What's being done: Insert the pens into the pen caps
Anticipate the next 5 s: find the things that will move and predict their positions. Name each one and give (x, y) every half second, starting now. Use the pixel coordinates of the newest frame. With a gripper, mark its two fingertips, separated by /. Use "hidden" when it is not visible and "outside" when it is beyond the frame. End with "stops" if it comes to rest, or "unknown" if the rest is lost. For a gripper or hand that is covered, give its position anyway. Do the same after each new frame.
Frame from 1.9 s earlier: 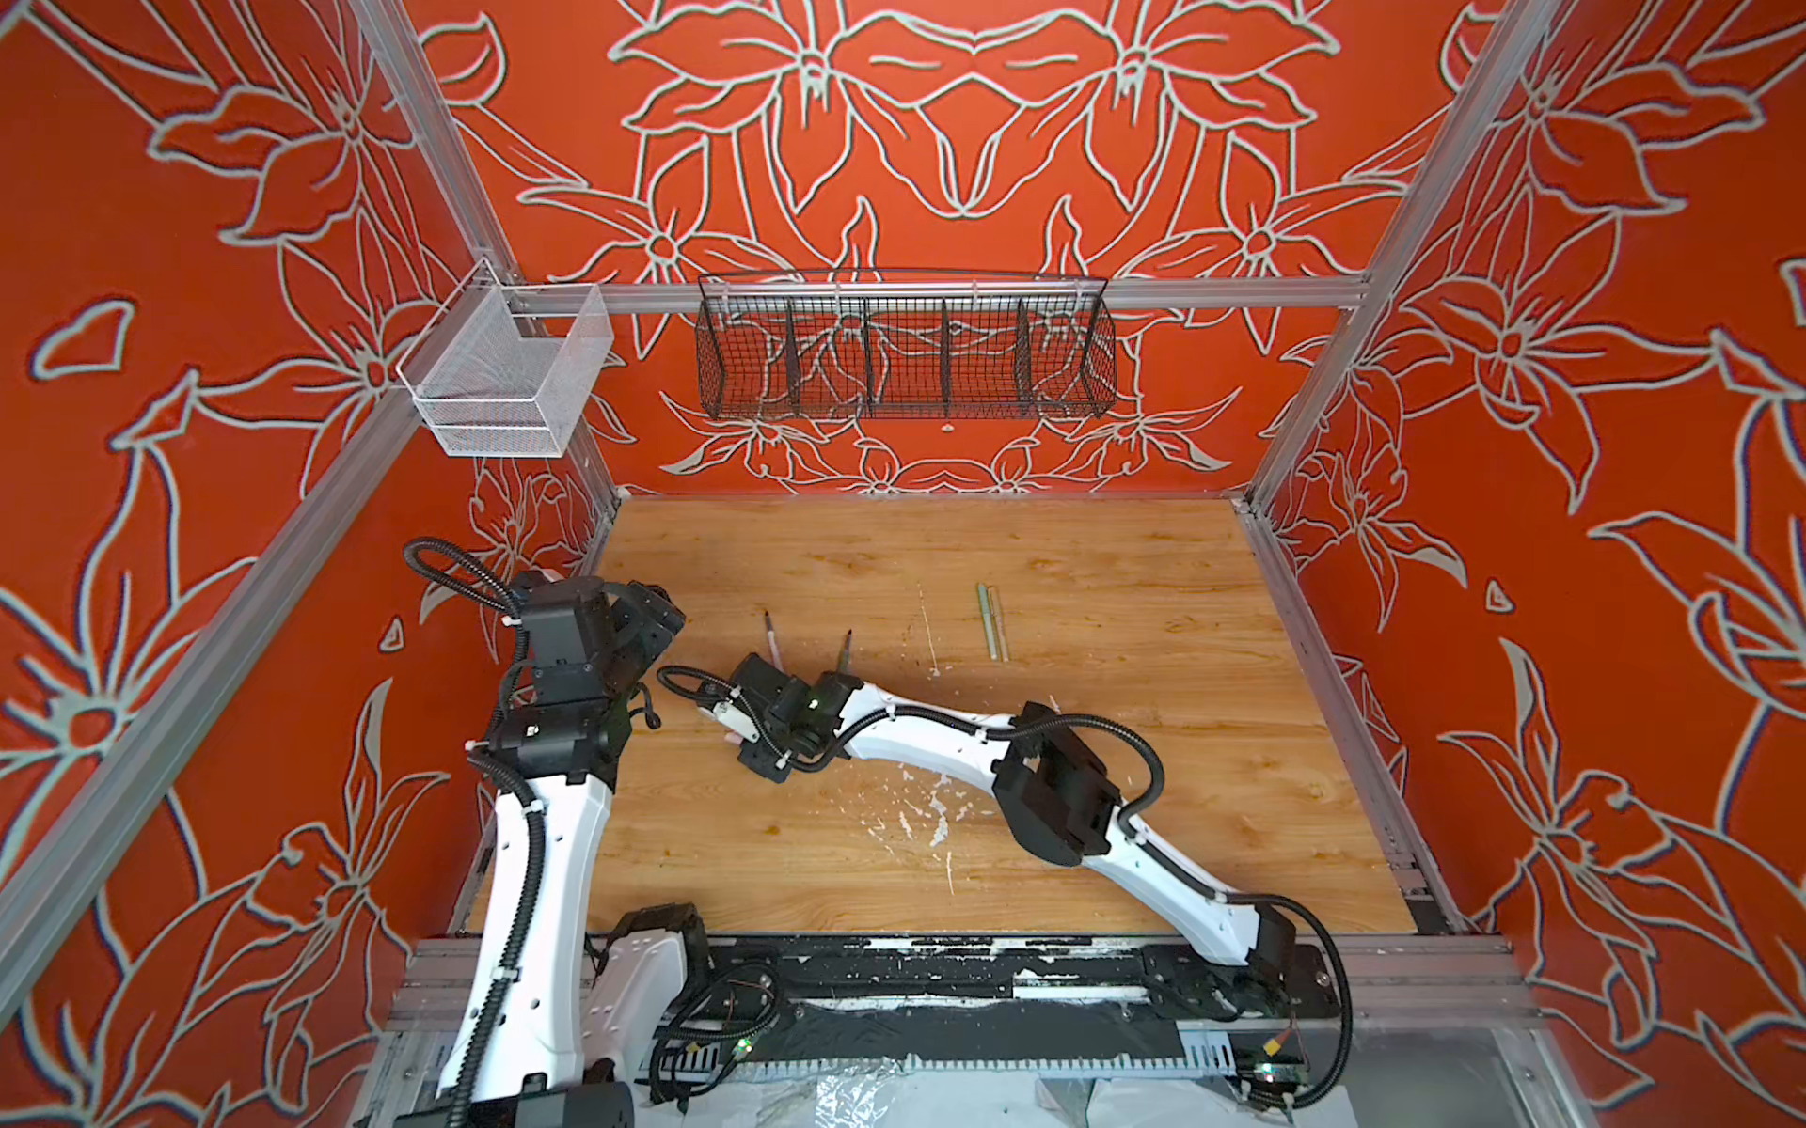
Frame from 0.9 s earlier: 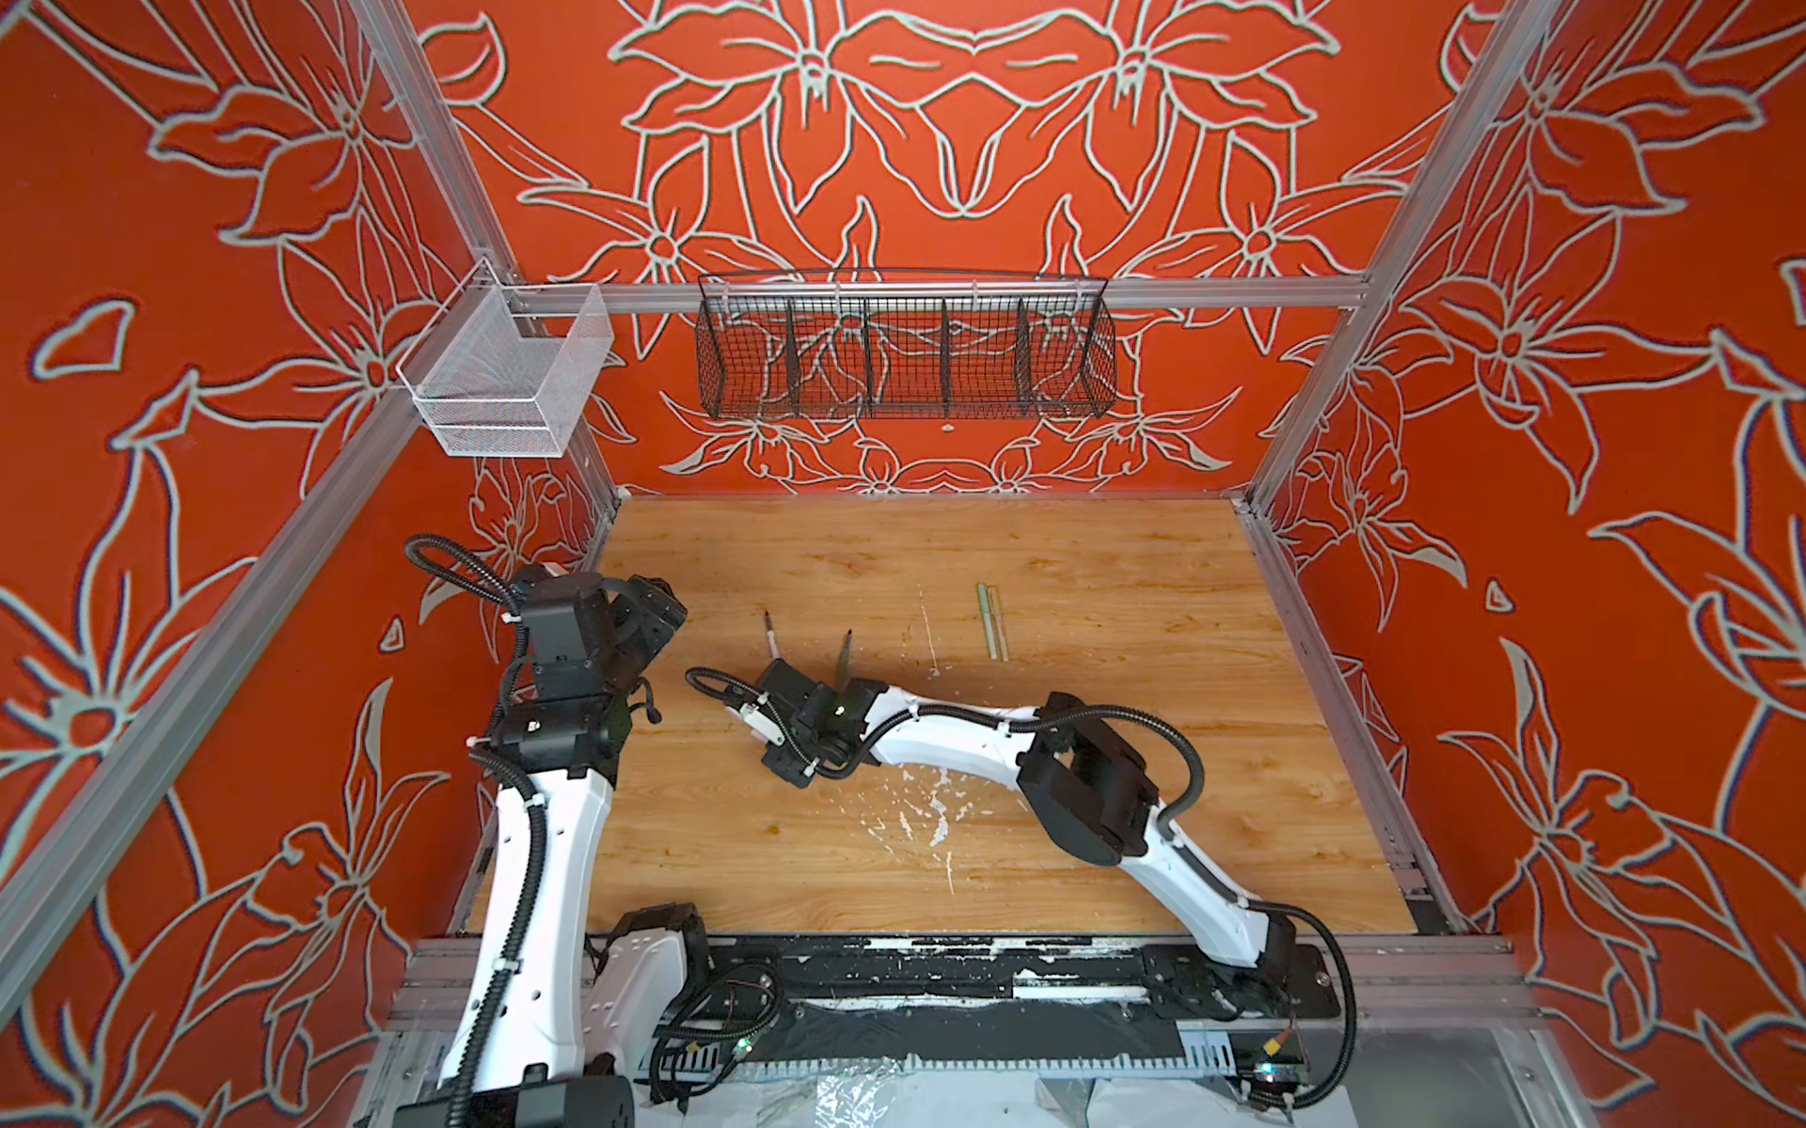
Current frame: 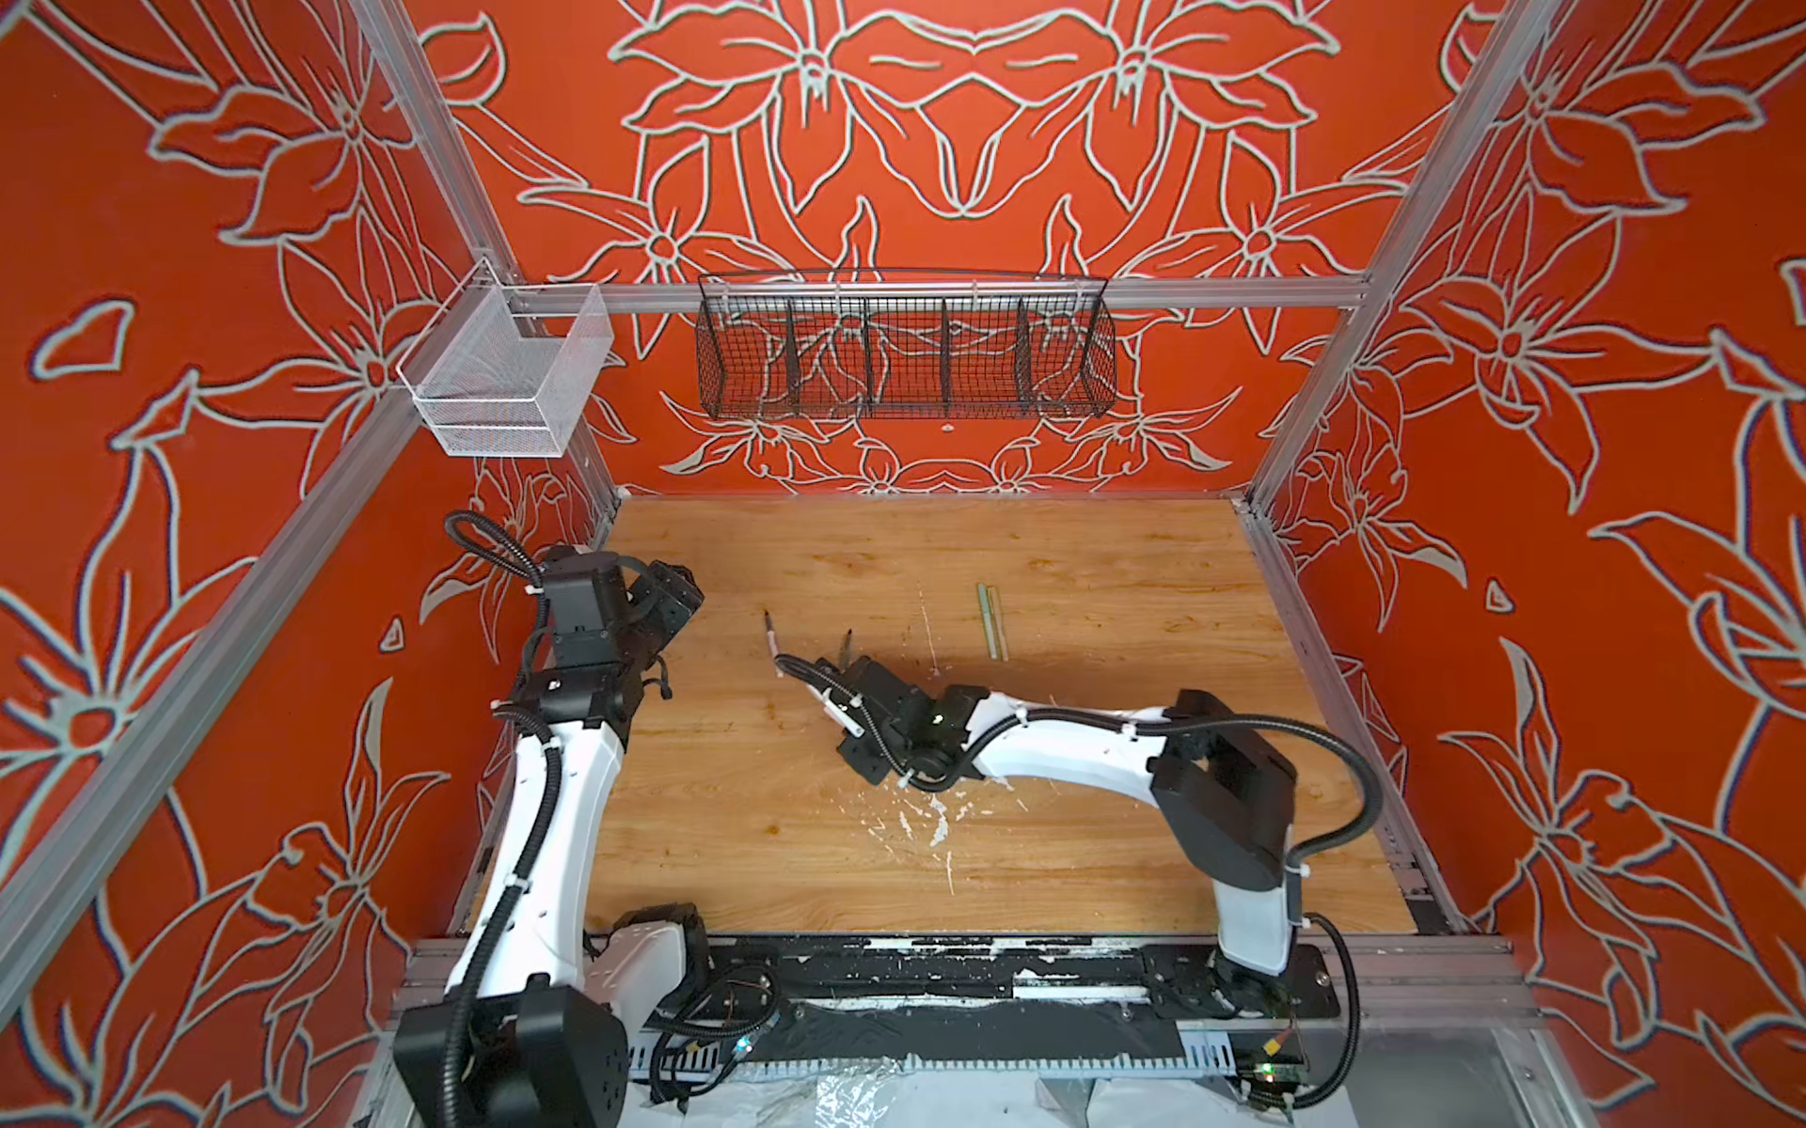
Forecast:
left gripper: (703, 598)/(688, 575) (752, 607)/(741, 584) (766, 621)/(753, 600) (774, 635)/(755, 621) (781, 644)/(753, 640) (787, 654)/(751, 660) (782, 658)/(754, 662) (772, 658)/(755, 661) (768, 657)/(753, 660) (777, 654)/(763, 657) (801, 651)/(787, 654)
right gripper: (844, 756)/(872, 784) (978, 744)/(998, 780) (1024, 755)/(1041, 792) (1030, 748)/(1045, 785) (1038, 731)/(1052, 767) (1047, 713)/(1058, 750) stops

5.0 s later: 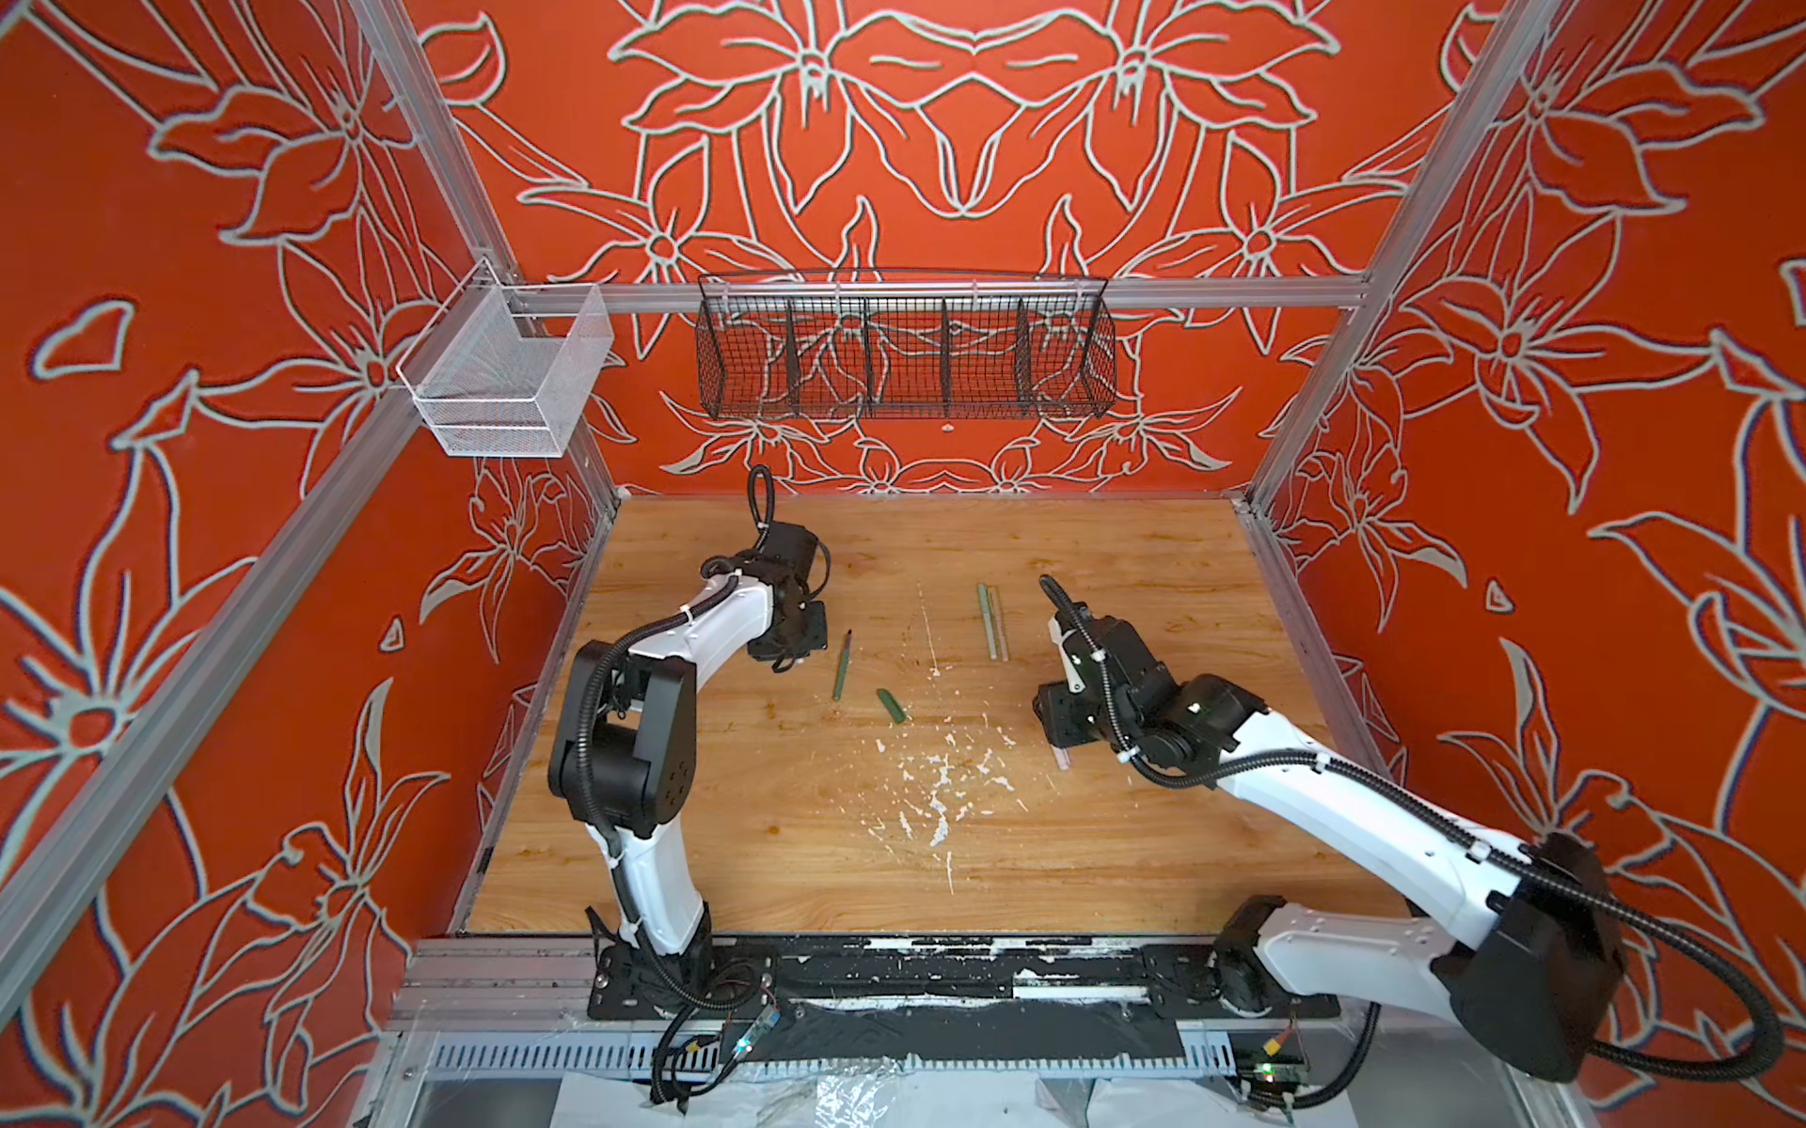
left gripper: (801, 651)/(787, 654) (860, 660)/(847, 663) (900, 666)/(889, 668) (911, 666)/(900, 668) (916, 666)/(905, 668) (926, 664)/(914, 665) (935, 661)/(923, 659) stops
right gripper: (1038, 705)/(1053, 744) (1001, 679)/(1014, 713) (958, 648)/(970, 677) (923, 622)/(937, 647) (917, 618)/(931, 641) (918, 619)/(932, 644) (922, 624)/(936, 647) (923, 626)/(937, 649) (923, 624)/(937, 647) (931, 624)/(947, 648) (977, 637)/(1001, 668)

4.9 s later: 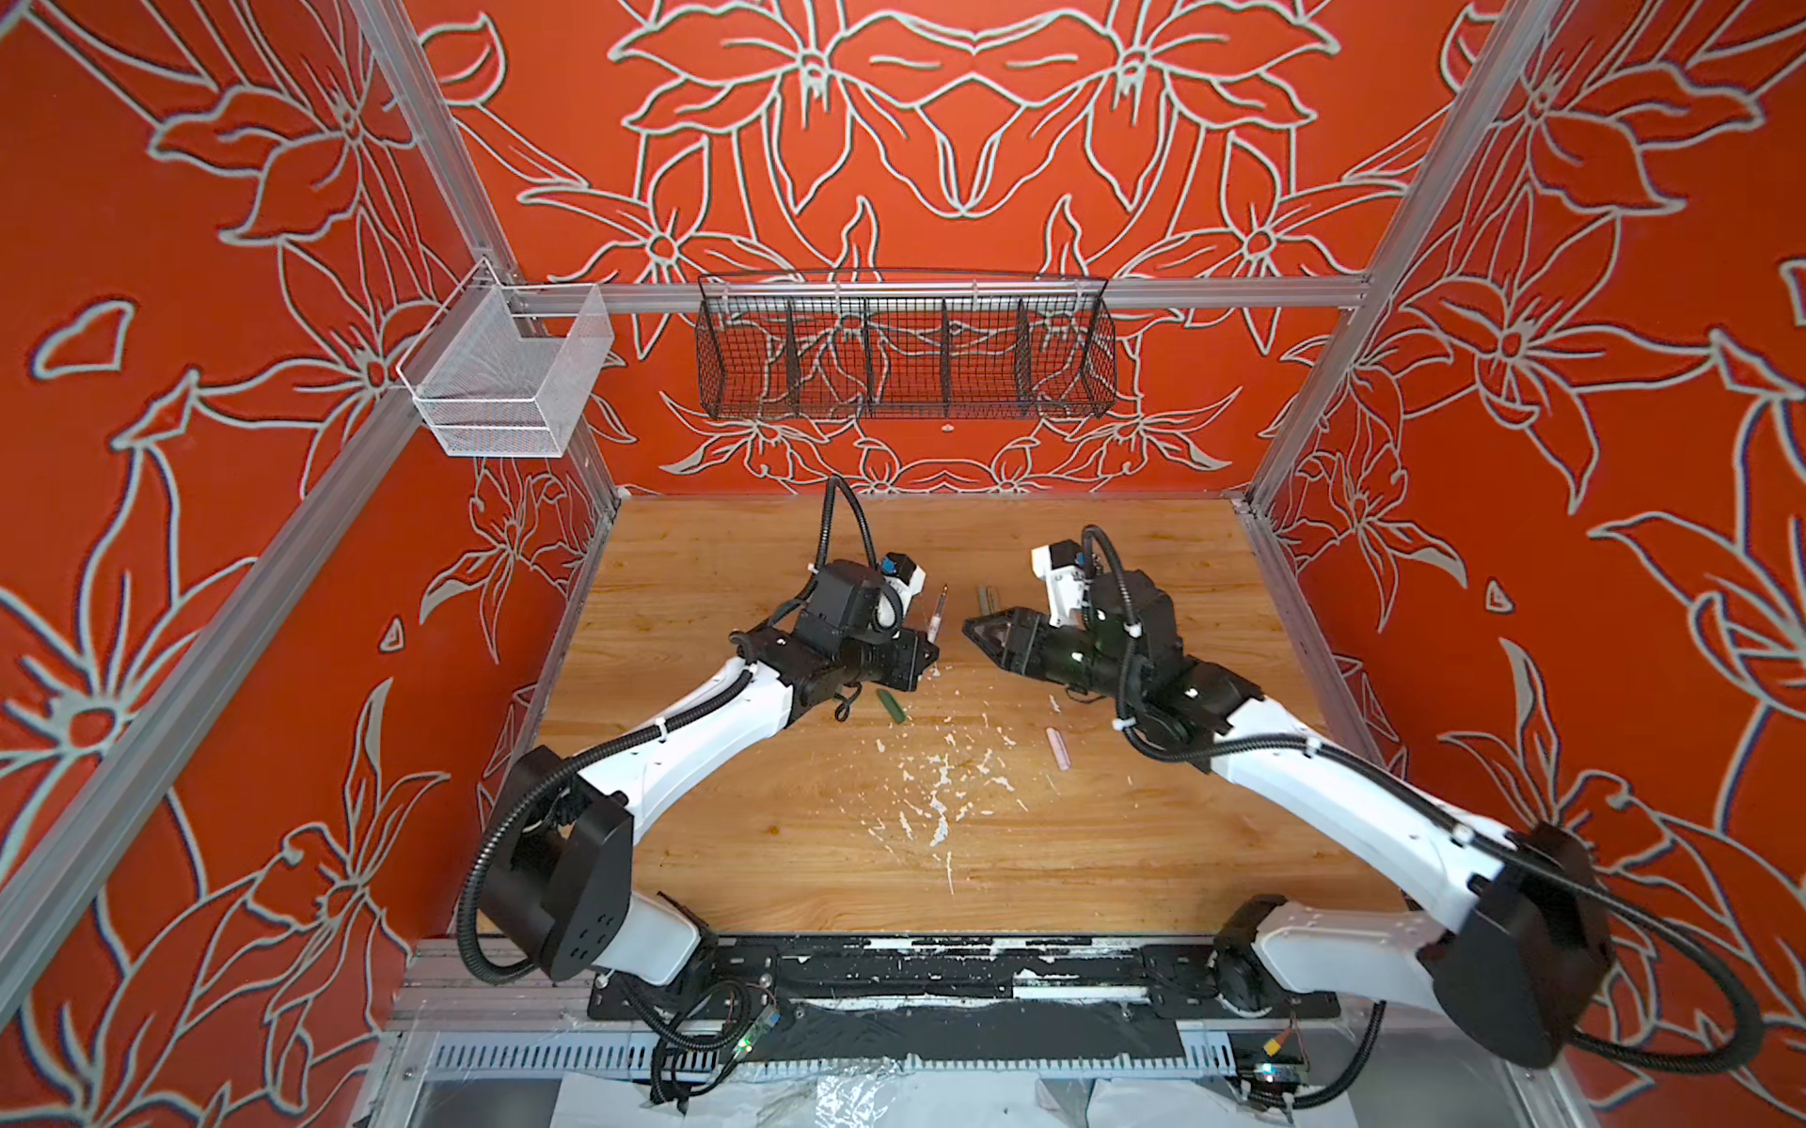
pink pen: (931, 634) (966, 624) (982, 632) stops
left gripper: (937, 654)/(926, 651) (969, 649)/(956, 643) (982, 660)/(968, 651) stops
right gripper: (962, 626)/(988, 657) (1035, 679)/(1053, 713) (1070, 719)/(1084, 750) (1067, 736)/(1075, 764) (1060, 734)/(1068, 760) (1058, 735)/(1067, 761) (1057, 735)/(1065, 759) (1055, 733)/(1064, 756) stops

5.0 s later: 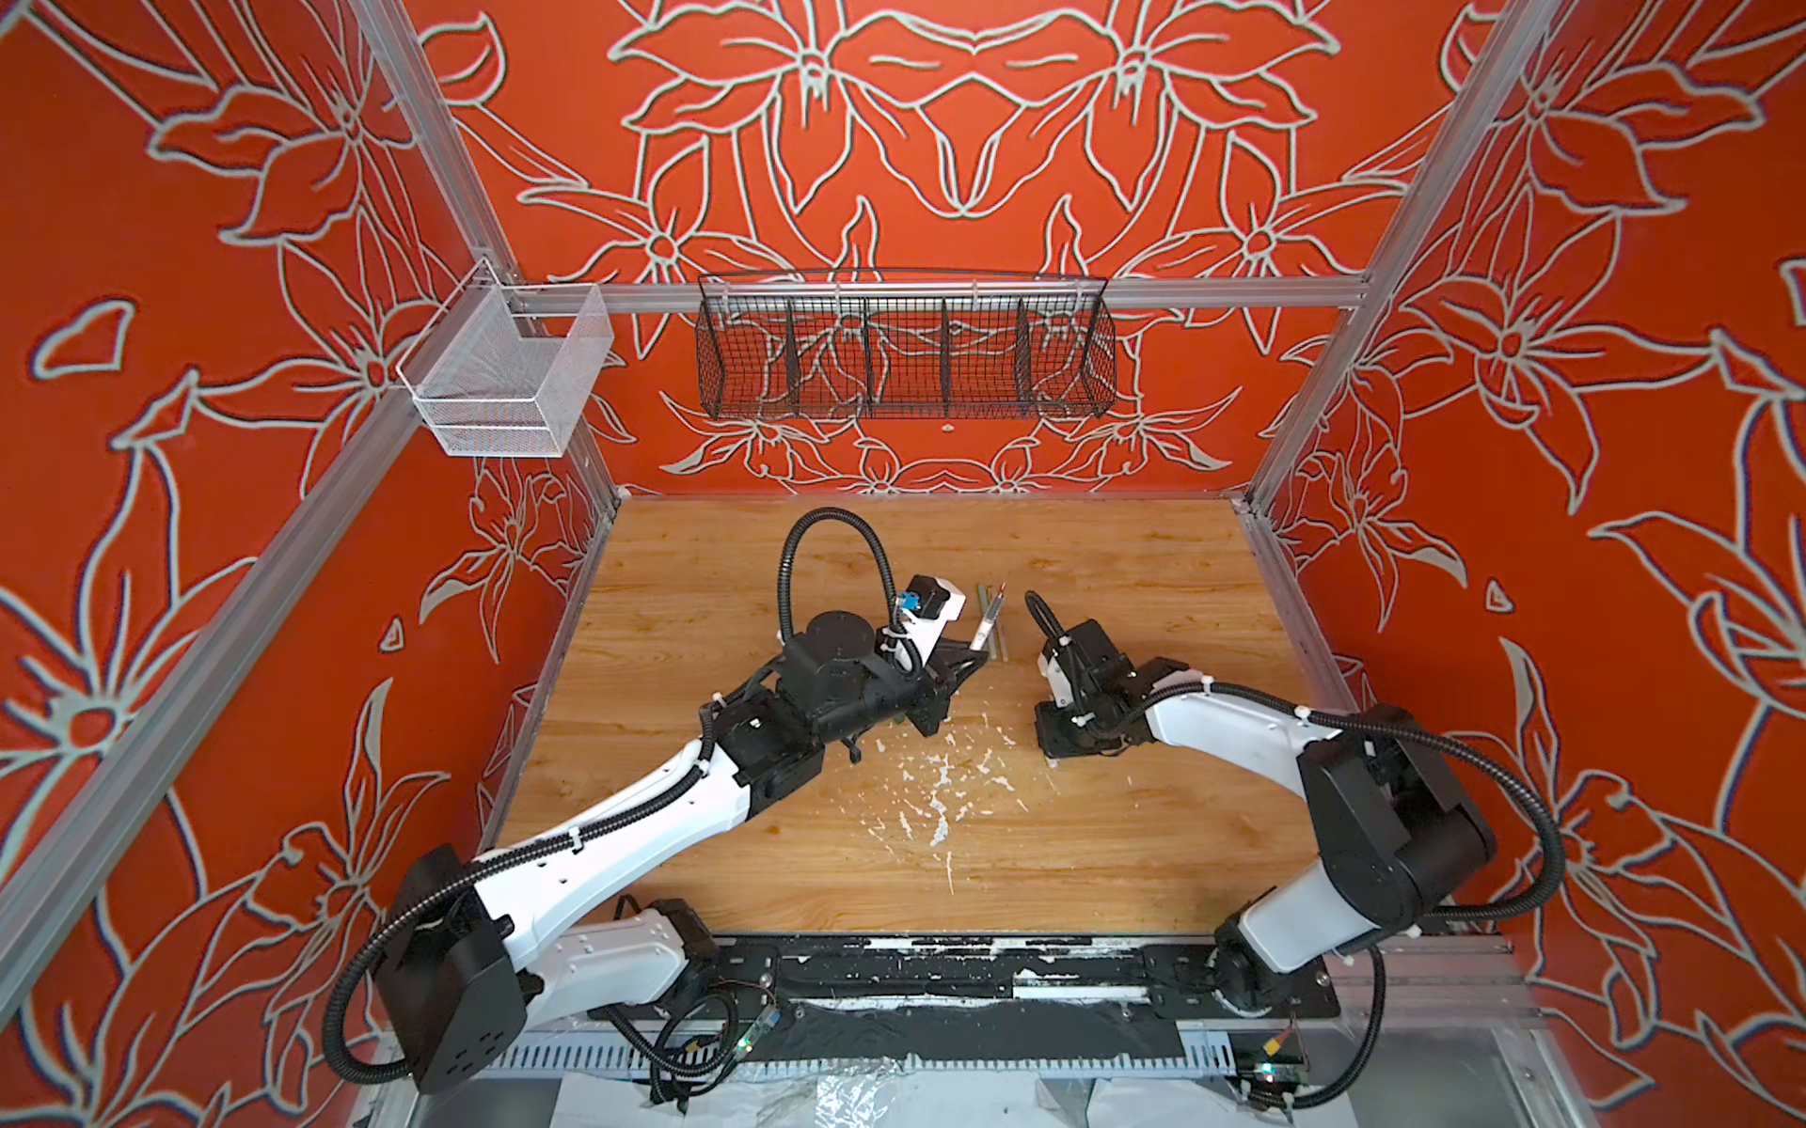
pink pen cap: (1050, 747) (1047, 750) (1044, 753) (1041, 753) (1038, 753) hidden (1049, 638) (1026, 558) (1001, 546) (988, 546) (983, 553)
right gripper: (1041, 736)/(1050, 756) (1035, 741)/(1045, 757) (1030, 744)/(1041, 759) (1027, 744)/(1040, 755) (1027, 742)/(1040, 751) (1040, 713)/(1049, 724) (1045, 613)/(1053, 624) (1027, 533)/(1033, 543) (1003, 520)/(1009, 529) (991, 521)/(996, 529) (986, 528)/(992, 536)

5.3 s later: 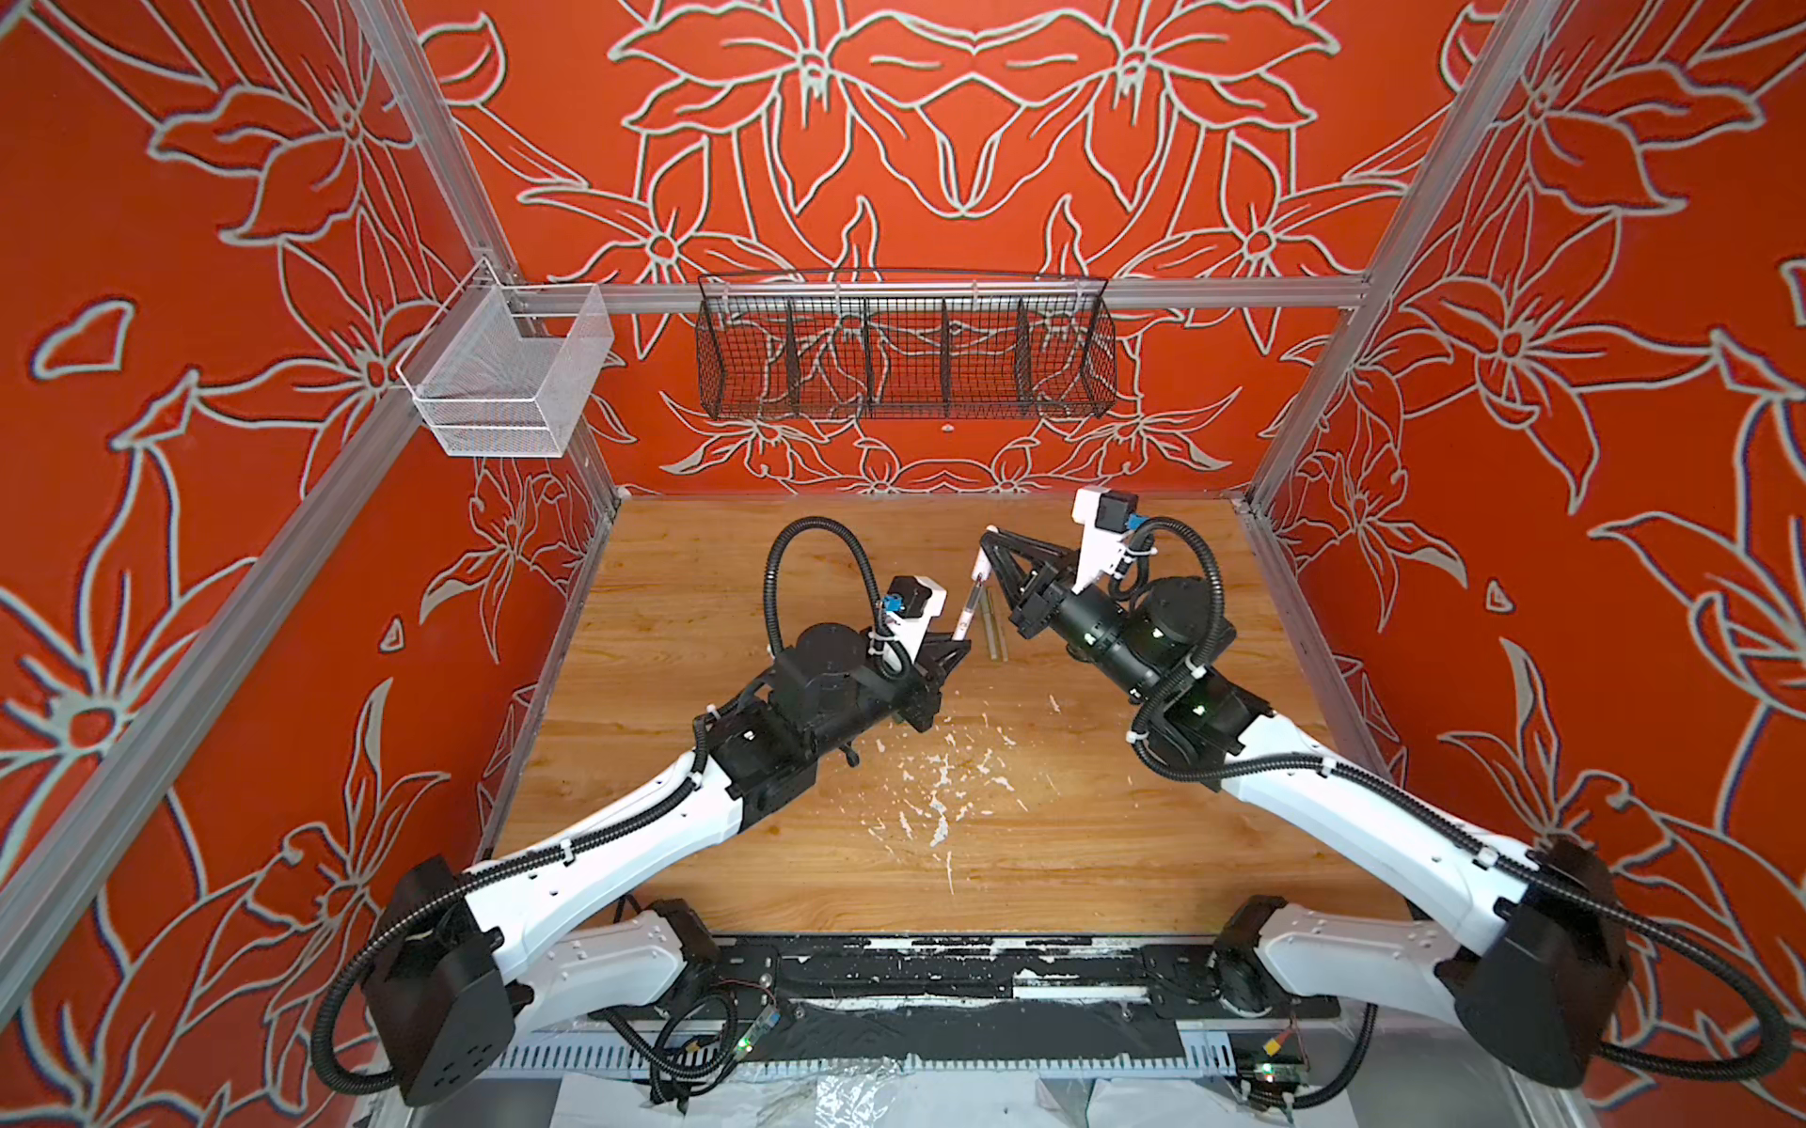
right gripper: (985, 533)/(990, 541) (997, 519)/(1002, 527) (989, 528)/(996, 536) (984, 541)/(993, 549) (987, 547)/(994, 555) (981, 558)/(988, 565) (979, 575)/(990, 577) (985, 589)/(1002, 581) (985, 587)/(1005, 578) (962, 572)/(976, 556) (956, 569)/(969, 557)

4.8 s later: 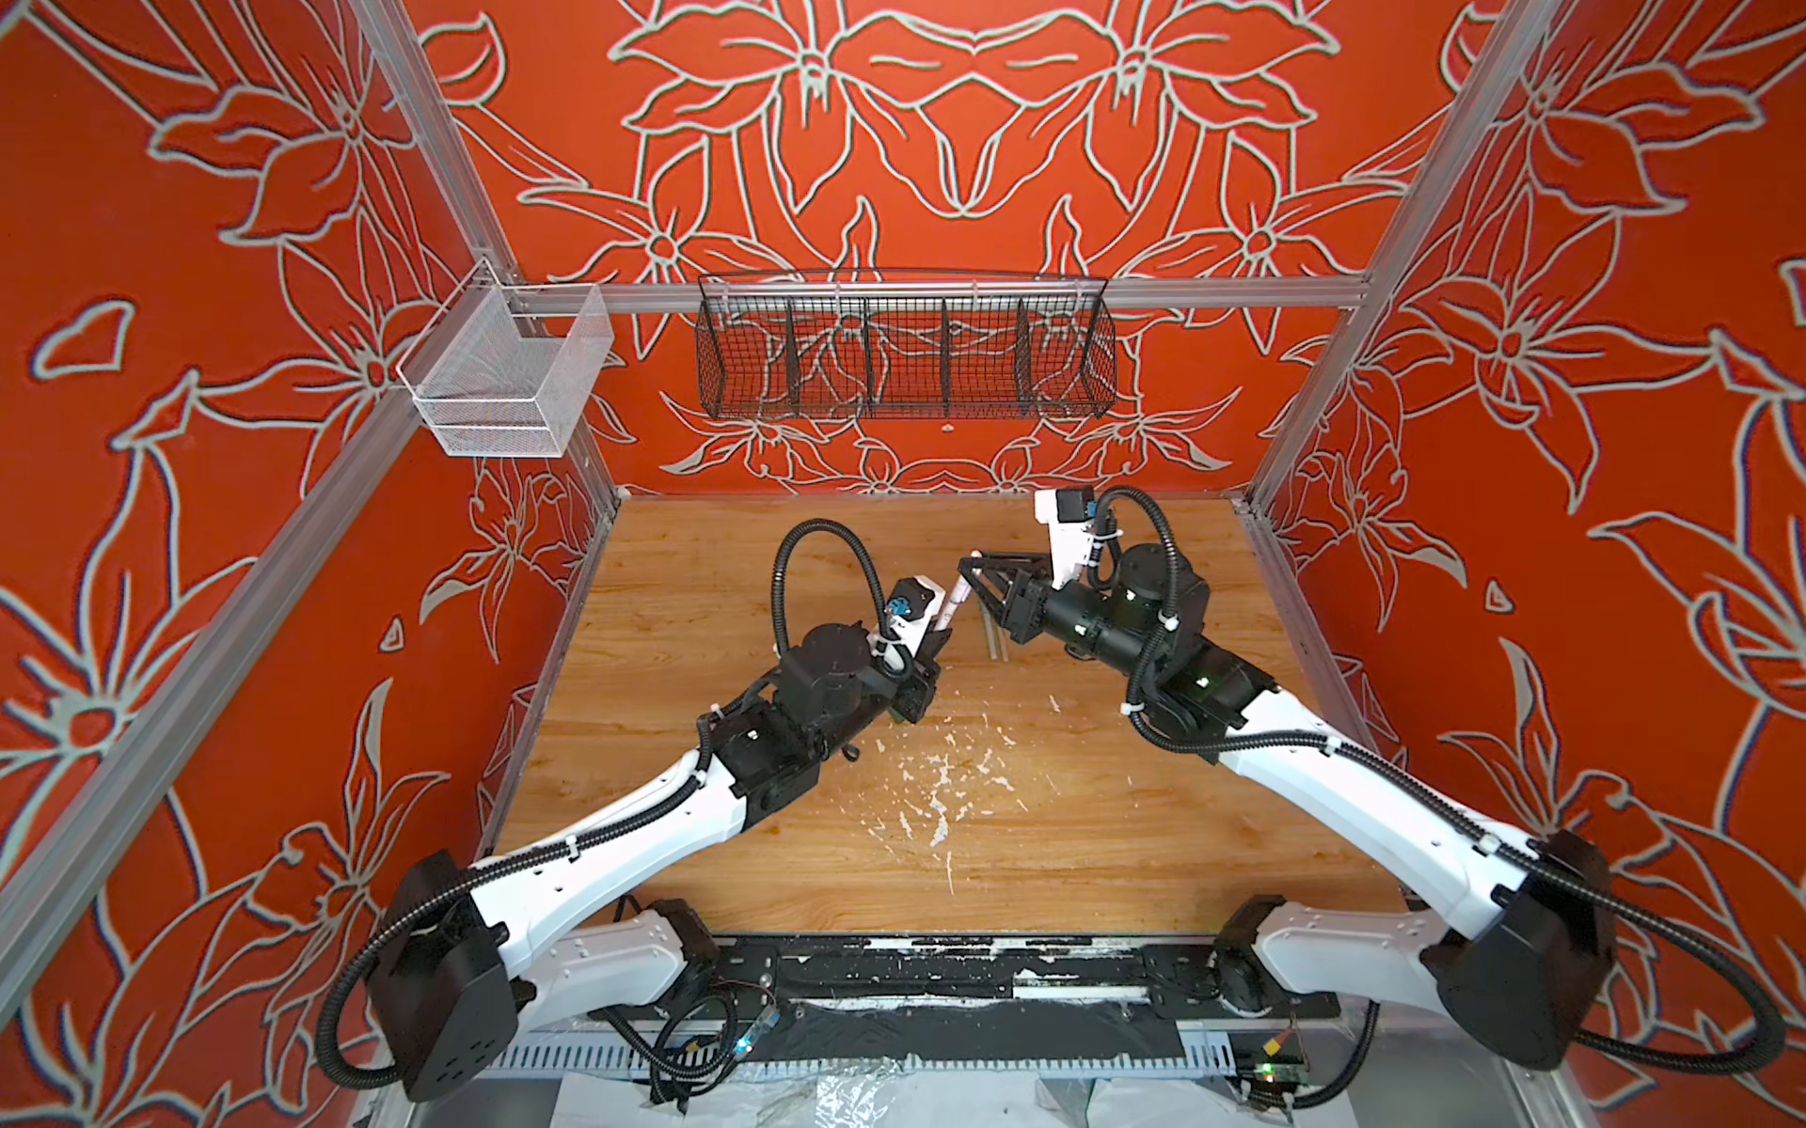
pink pen: (948, 612) (945, 615) (931, 629) (920, 646) (906, 663) (902, 622) (898, 581) stops
pink pen cap: (962, 581) (959, 589) (943, 606) (931, 620) (917, 637) (907, 590) (897, 542) (895, 531) stops
left gripper: (948, 634)/(934, 626) (948, 637)/(931, 629) (934, 651)/(920, 643) (923, 666)/(909, 660) (911, 680)/(897, 674) (911, 640)/(895, 636) (911, 600)/(892, 597) stops
right gripper: (959, 570)/(974, 556) (951, 567)/(962, 558) (934, 581)/(948, 570) (920, 598)/(934, 587) (906, 615)/(920, 603) (919, 617)/(937, 601) (931, 620)/(953, 598) (920, 609)/(941, 588) (903, 593)/(922, 574) (894, 580)/(911, 563) (893, 570)/(908, 558)

